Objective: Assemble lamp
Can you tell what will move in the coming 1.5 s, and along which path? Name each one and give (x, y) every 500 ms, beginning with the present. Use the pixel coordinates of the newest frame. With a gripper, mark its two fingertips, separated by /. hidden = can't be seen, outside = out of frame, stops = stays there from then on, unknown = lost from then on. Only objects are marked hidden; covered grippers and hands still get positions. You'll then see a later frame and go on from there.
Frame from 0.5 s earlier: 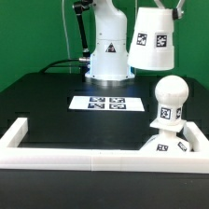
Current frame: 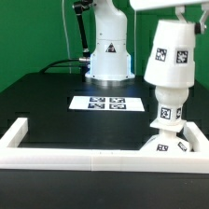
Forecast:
white lamp shade: (171, 55) (173, 84) (163, 96) (153, 101)
white lamp base: (166, 141) (165, 141) (159, 140) (150, 139)
gripper: (193, 35)/(195, 35) (194, 67)/(196, 67) (187, 76)/(190, 76) (160, 69)/(192, 68)

